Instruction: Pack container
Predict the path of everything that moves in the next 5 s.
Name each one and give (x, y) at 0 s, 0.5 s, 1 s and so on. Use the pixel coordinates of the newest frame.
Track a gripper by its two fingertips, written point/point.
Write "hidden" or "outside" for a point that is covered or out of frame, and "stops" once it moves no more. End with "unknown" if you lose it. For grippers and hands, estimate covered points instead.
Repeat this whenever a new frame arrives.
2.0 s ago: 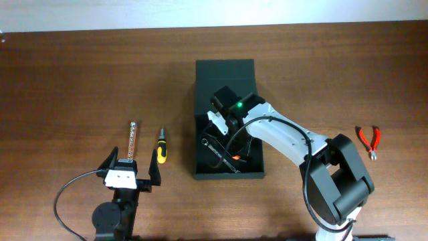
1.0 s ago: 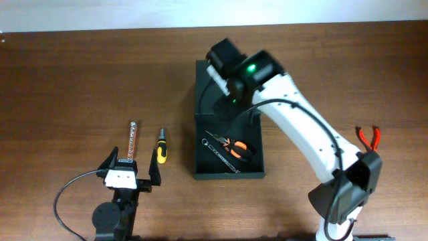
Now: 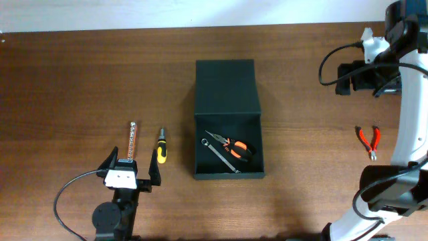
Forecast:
robot's right gripper: (338, 92)/(376, 91) (357, 93)/(395, 86) (360, 117)/(393, 110) (363, 128)/(396, 126) (358, 135)/(388, 134) (353, 131)/(387, 130) (361, 135)/(393, 136) (348, 131)/(378, 127) (346, 135)/(375, 130) (344, 140)/(372, 135) (344, 139)/(373, 134)

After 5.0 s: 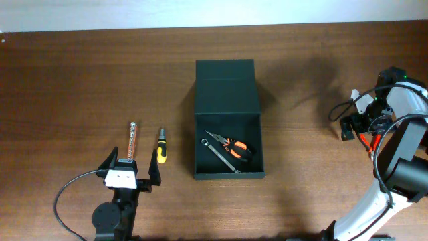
robot's right gripper: (344, 139)/(373, 134) (344, 138)/(373, 133) (344, 137)/(373, 132) (344, 137)/(373, 132) (343, 139)/(371, 134) (342, 140)/(370, 135) (347, 139)/(364, 135) (349, 138)/(362, 136) (352, 137)/(359, 136) (354, 136)/(357, 136) (356, 136)/(356, 136)

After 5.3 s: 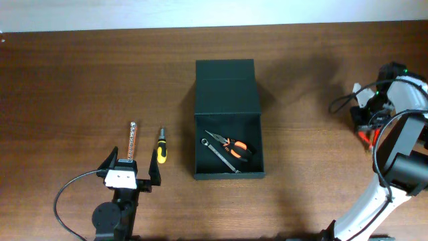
small red cutters: (368, 137) (355, 94) (288, 93) (250, 114) (241, 129) (239, 134) (237, 135) (236, 138) (235, 141) (233, 142) (229, 142)
robot's right gripper: (357, 129)/(357, 128) (335, 85)/(336, 85) (266, 83)/(266, 82) (230, 116)/(230, 115) (219, 127)/(219, 127) (219, 133)/(220, 132) (218, 133)/(218, 133) (218, 139)/(218, 138) (216, 139)/(216, 139) (216, 143)/(219, 140) (211, 155)/(226, 131)

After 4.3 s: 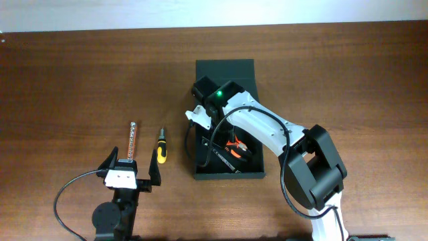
robot's left gripper: (117, 148)/(153, 150) (117, 148)/(153, 150) (117, 148)/(153, 150) (117, 148)/(153, 150) (117, 148)/(153, 150) (117, 148)/(153, 150) (114, 146)/(151, 148) (115, 144)/(153, 150) (108, 116)/(147, 124) (128, 128)/(159, 132) (135, 139)/(165, 131)
robot's right gripper: (217, 142)/(218, 141) (213, 149)/(222, 135) (212, 129)/(228, 102) (270, 61)/(304, 40) (373, 48)/(418, 49) (372, 71)/(411, 76) (369, 74)/(409, 79) stops

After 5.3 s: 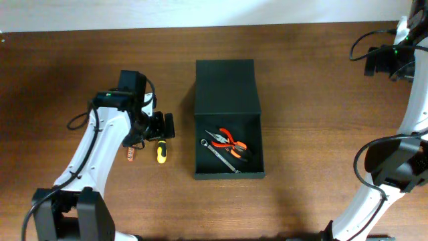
robot's left gripper: (142, 141)/(173, 134) (142, 148)/(174, 144) (144, 148)/(175, 144) (146, 141)/(177, 139) (151, 143)/(180, 142) (148, 149)/(178, 148) (148, 151)/(177, 149) (148, 153)/(177, 151) (148, 154)/(178, 151) (148, 154)/(178, 151) (155, 153)/(171, 151)

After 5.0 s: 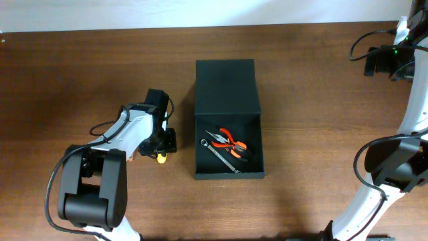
yellow and black screwdriver: (162, 147) (163, 147) (175, 126) (188, 106) (218, 110) (234, 129) (233, 141) (236, 141) (232, 134) (230, 125) (230, 123)
robot's left gripper: (155, 153)/(171, 151) (159, 152)/(168, 151) (159, 149)/(167, 148) (166, 108)/(175, 108) (223, 111)/(232, 115) (232, 126)/(240, 132) (230, 143)/(236, 148) (229, 140)/(239, 150) (219, 130)/(233, 141) (201, 110)/(219, 118) (199, 86)/(222, 96)

